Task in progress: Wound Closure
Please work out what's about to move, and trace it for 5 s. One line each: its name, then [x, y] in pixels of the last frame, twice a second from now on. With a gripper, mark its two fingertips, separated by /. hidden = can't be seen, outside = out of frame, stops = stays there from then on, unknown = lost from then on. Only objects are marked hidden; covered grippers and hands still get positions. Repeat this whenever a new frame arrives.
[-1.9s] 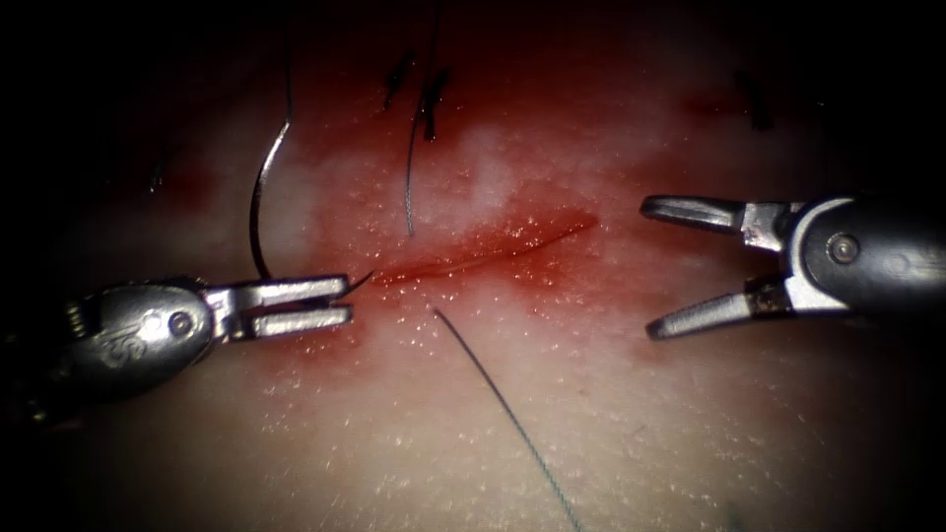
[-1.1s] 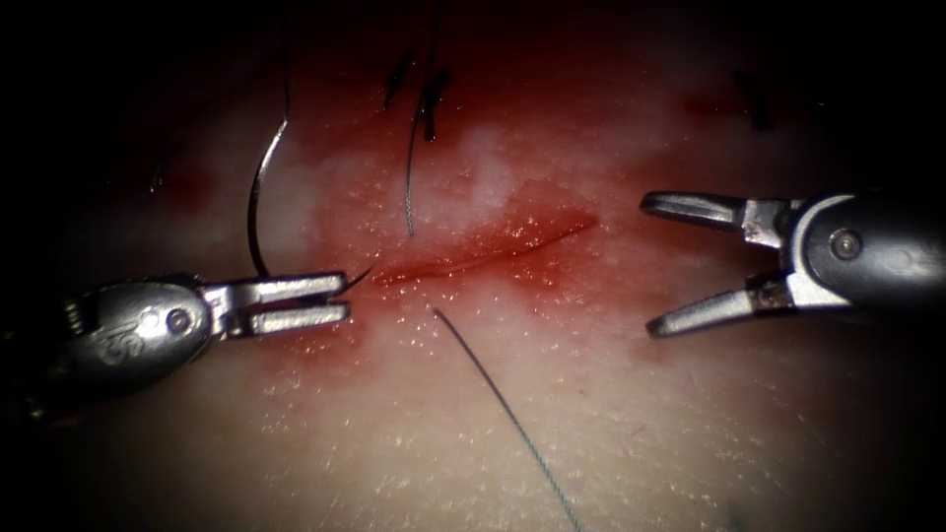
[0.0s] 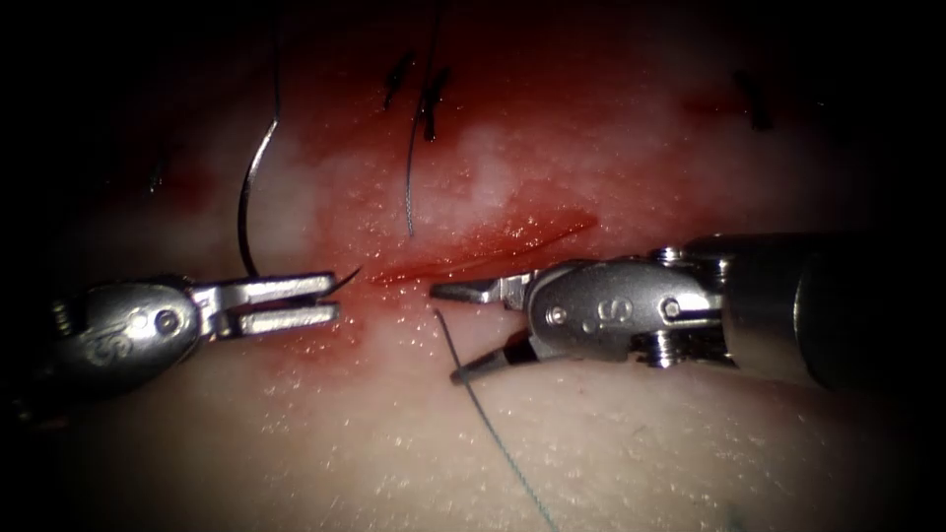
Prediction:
green suture thread: [440, 313] [443, 313] [439, 315] [438, 316] [463, 323] [473, 327] [486, 315] [480, 310] [458, 377] [456, 338] [519, 370]
right gripper: [432, 291]/[452, 378] [440, 312]/[443, 327] [457, 430]/[462, 448] [485, 510]/[490, 518] [480, 391]/[520, 470] [456, 315]/[496, 406] [430, 293]/[457, 380] [423, 310]/[426, 327] [457, 436]/[461, 455] [489, 502]/[503, 524] [490, 368]/[535, 471]

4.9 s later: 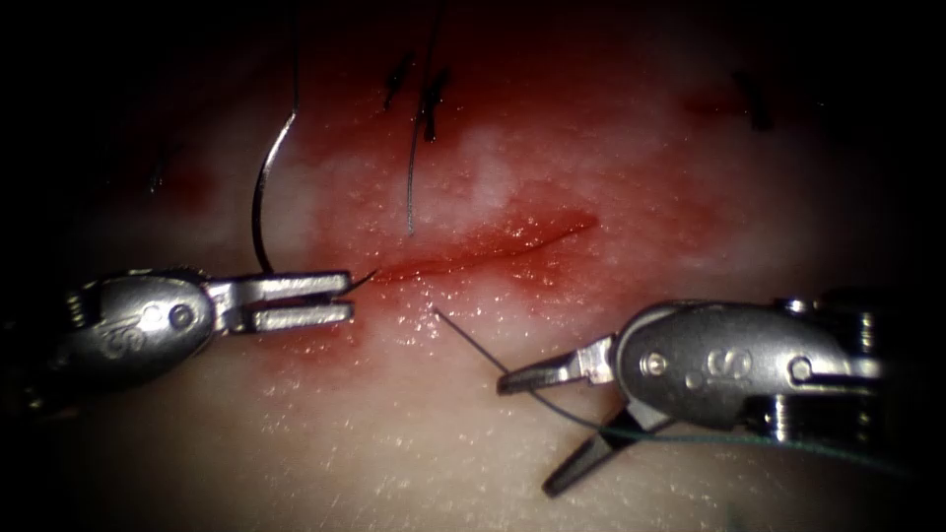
green suture thread: [517, 380] [526, 330] [506, 362] [485, 394] [481, 408] [501, 395] [520, 381] [546, 337] [554, 330] stops
right gripper: [498, 384]/[547, 491] [457, 301]/[489, 390] [448, 362]/[469, 423] [439, 422]/[449, 456] [457, 434]/[464, 467] [518, 375]/[530, 447] [579, 315]/[596, 426] [547, 201]/[543, 310] [520, 173]/[506, 277] [500, 187]/[490, 289] [485, 177]/[469, 266]

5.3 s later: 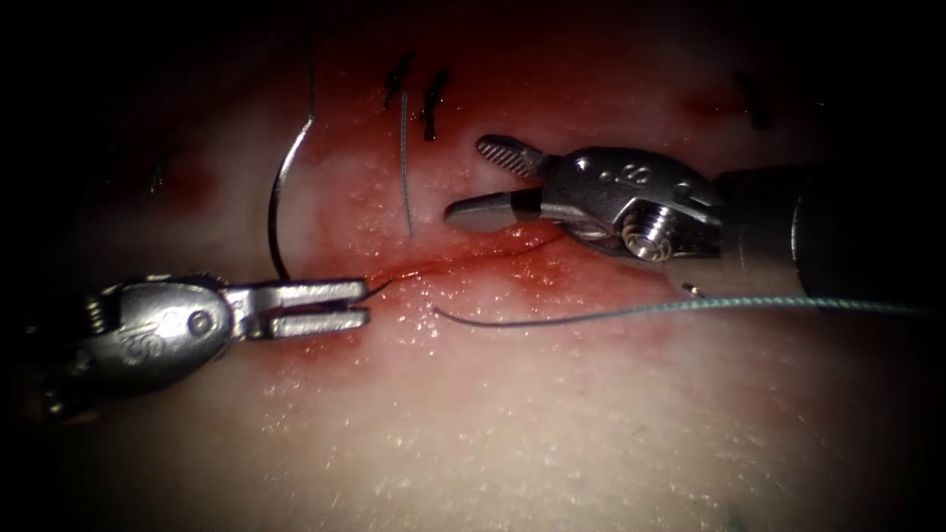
curved suture needle: [301, 229] [297, 231] [289, 231] [265, 229] [248, 228] [234, 228] [221, 228] stops
green suture thread: [553, 321] [547, 317] [540, 314] [529, 319] [525, 317] [525, 312] [525, 307] [531, 298] [542, 287] [547, 284] [549, 295]
left gripper: [367, 288]/[370, 318] [361, 290]/[364, 319] [350, 290]/[353, 319] [321, 284]/[323, 312] [290, 262]/[298, 314] [259, 229]/[278, 323] [228, 195]/[258, 332] [328, 200]/[372, 355] [515, 229]/[574, 388] [692, 217]/[739, 361] [725, 242]/[752, 321]
right gripper: [477, 143]/[446, 216] [429, 157]/[414, 196] [390, 165]/[388, 176] [388, 146]/[387, 157] [414, 126]/[409, 150] [460, 103]/[448, 150] [505, 81]/[487, 151] [575, 76]/[556, 157] [663, 83]/[646, 167] [684, 89]/[668, 171] [686, 88]/[670, 171]

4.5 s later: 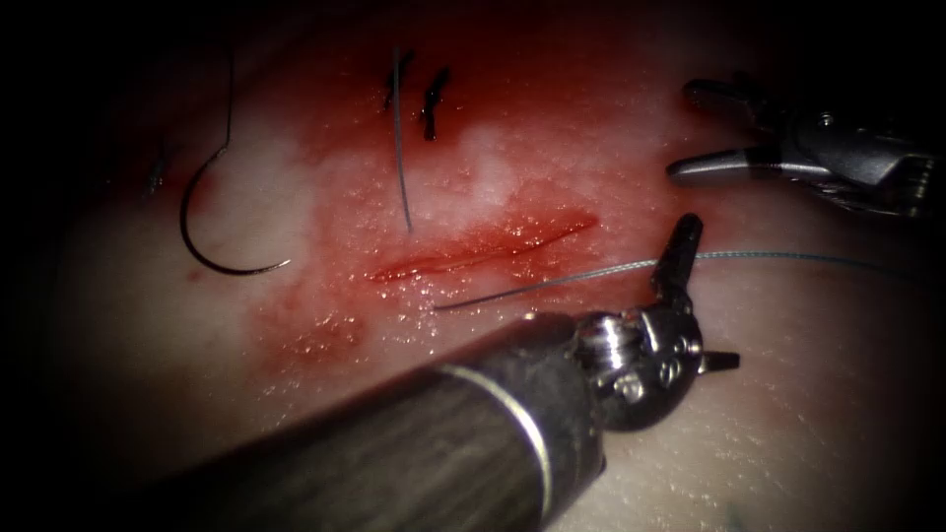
green suture thread: [547, 284] [549, 295] [551, 306] [525, 393] [449, 426] [438, 421] [418, 417] [439, 361] [470, 292] [476, 275] [476, 274]
left gripper: [692, 217]/[739, 361] [725, 242]/[752, 321] [758, 267]/[764, 281] [652, 412]/[650, 436] [494, 423]/[491, 448] [481, 419]/[477, 443] [456, 423]/[453, 445] [451, 374]/[463, 443] [452, 312]/[482, 438] [595, 295]/[605, 400] [673, 278]/[667, 368]
right gripper: [684, 89]/[668, 171] [686, 88]/[670, 171] [687, 87]/[671, 170] [631, 117]/[624, 211] [485, 232]/[500, 338] [348, 263]/[373, 369] [298, 309]/[306, 347] [298, 259]/[300, 278] [305, 184]/[306, 202] [300, 165]/[302, 183] [301, 163]/[302, 181]

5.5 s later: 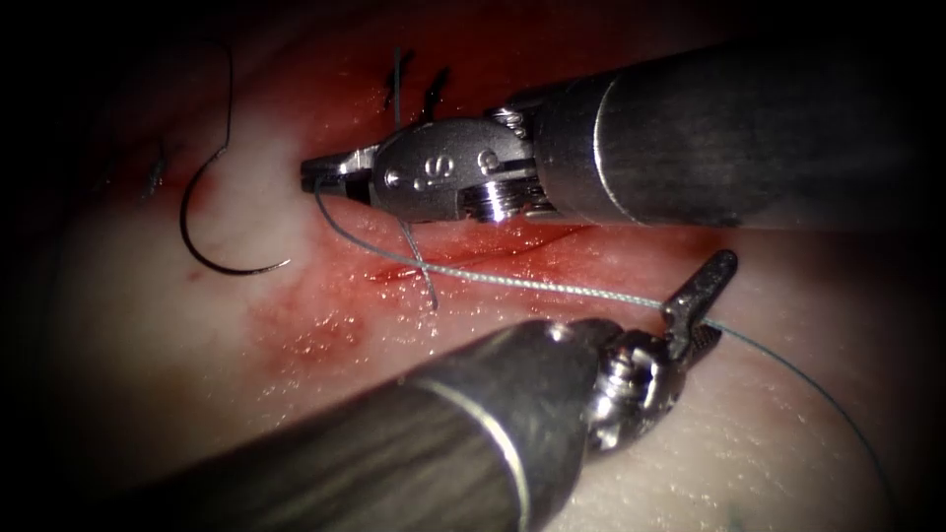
green suture thread: [476, 276] [428, 319] [381, 272] [287, 331] [288, 275] [284, 291] [318, 273] [356, 270] [398, 292] [398, 295] [401, 300]
left gripper: [730, 254]/[718, 331] [619, 384]/[624, 400] [300, 499]/[307, 517] [143, 418]/[152, 439] [180, 325]/[188, 343] [171, 372]/[179, 390] [238, 330]/[244, 349] [314, 296]/[318, 316] [399, 309]/[400, 328] [423, 323]/[421, 344] [449, 335]/[446, 356]
right gripper: [301, 167]/[303, 185] [341, 178]/[342, 196] [429, 216]/[429, 236] [404, 279]/[404, 299] [414, 210]/[409, 321] [491, 171]/[489, 191] [386, 164]/[384, 180] [301, 185]/[298, 202] [251, 182]/[249, 202] [221, 175]/[220, 210] [194, 143]/[198, 245]

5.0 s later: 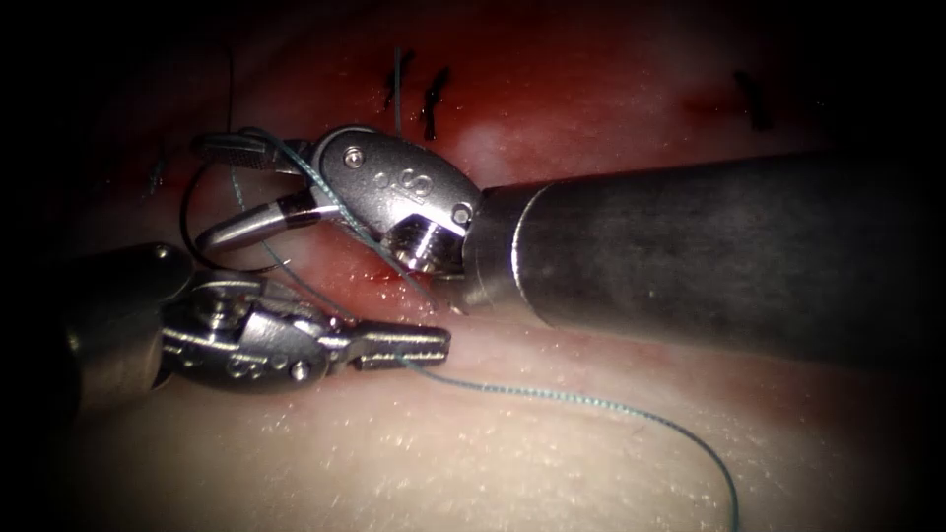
green suture thread: [401, 300] [408, 313] [412, 315] [411, 304] [406, 295] [394, 290] [384, 289] [388, 278] [401, 272] [403, 283] [418, 291]
left gripper: [449, 335]/[446, 356] [452, 379]/[447, 402] [411, 338]/[409, 363] [344, 228]/[349, 254] [308, 148]/[317, 175] [317, 115]/[325, 140] [328, 97]/[336, 122] [322, 116]/[329, 141] [308, 148]/[315, 171] [289, 169]/[297, 191] [307, 220]/[315, 244]
right gripper: [194, 143]/[198, 245] [225, 115]/[221, 213] [266, 135]/[260, 230] [295, 188]/[297, 283] [307, 231]/[318, 324] [293, 256]/[316, 347] [264, 272]/[296, 363] [244, 238]/[279, 332] [267, 198]/[300, 292] [308, 175]/[340, 268] [309, 179]/[338, 270]

